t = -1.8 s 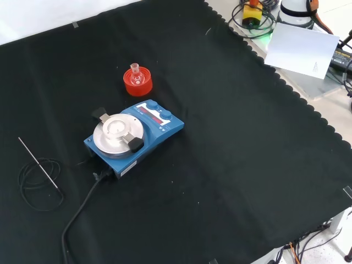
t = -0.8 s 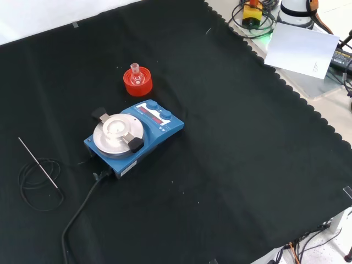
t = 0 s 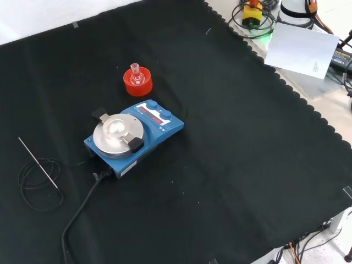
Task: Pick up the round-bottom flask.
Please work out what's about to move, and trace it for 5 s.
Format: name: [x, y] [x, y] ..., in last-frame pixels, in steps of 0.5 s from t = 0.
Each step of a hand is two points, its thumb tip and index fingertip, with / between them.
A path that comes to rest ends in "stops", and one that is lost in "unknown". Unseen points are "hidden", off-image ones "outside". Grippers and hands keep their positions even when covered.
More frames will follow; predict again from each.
white five-fingered robot hand: outside [153, 1]/[126, 0] [137, 20]/[109, 11] [137, 29]/[109, 20] [139, 43]/[112, 34] [146, 58]/[121, 51] [148, 62]/[125, 57] [148, 65]/[126, 60] [147, 68]/[126, 63] stops

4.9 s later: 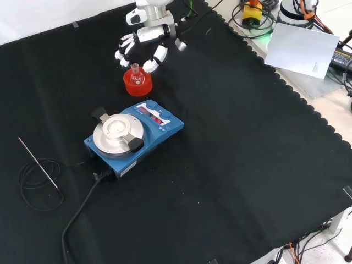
white five-fingered robot hand: [146, 69]/[125, 64] [145, 69]/[125, 65] [144, 69]/[125, 66] [143, 69]/[127, 66] [142, 69]/[129, 67] [140, 66]/[133, 65] [142, 69]/[129, 65] [142, 72]/[127, 67] [142, 74]/[126, 70] [141, 75]/[129, 72] [141, 71]/[128, 69]

